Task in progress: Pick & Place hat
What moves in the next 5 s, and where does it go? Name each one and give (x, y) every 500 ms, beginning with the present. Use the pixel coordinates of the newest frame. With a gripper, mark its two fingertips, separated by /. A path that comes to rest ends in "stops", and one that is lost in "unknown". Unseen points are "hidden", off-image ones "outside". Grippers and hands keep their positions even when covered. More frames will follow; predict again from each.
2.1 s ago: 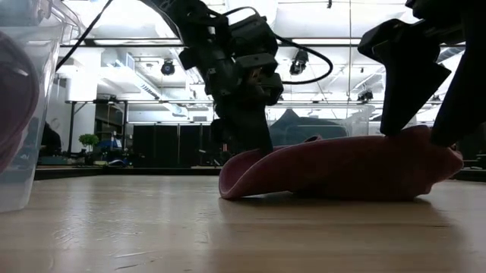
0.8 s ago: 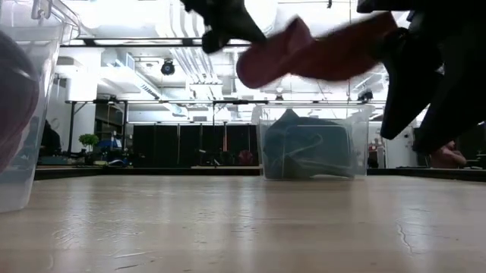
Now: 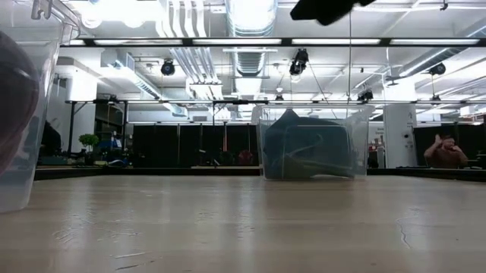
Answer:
red baseball cap: hidden hidden hidden hidden hidden hidden hidden hidden hidden (232, 9) (213, 4)
robot's right gripper: (294, 16)/(312, 7) (290, 3)/outside outside outside outside outside outside outside outside outside outside

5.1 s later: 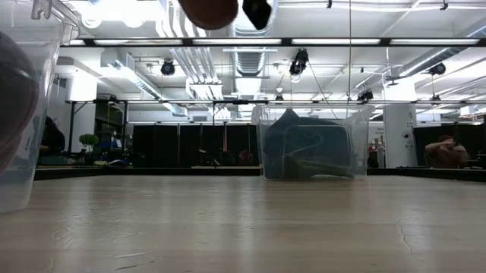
red baseball cap: (208, 3) (144, 0) hidden (19, 24) (8, 52) stops
robot's left gripper: outside outside outside outside outside outside outside outside outside outside (95, 21)/(95, 21)
robot's right gripper: outside outside outside outside outside outside outside outside outside (370, 24)/(370, 24) (379, 56)/(379, 56)

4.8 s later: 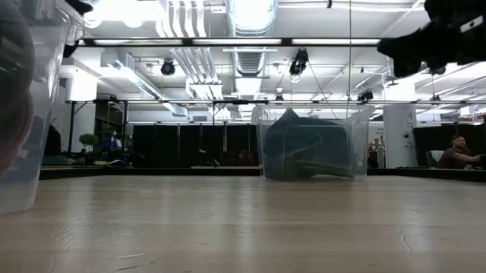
robot's left gripper: (86, 4)/(86, 4) (106, 37)/(106, 37) (108, 54)/(108, 54) (109, 82)/(109, 82) stops
robot's right gripper: (378, 46)/(378, 46) (380, 63)/(380, 63) (383, 86)/(383, 86) stops

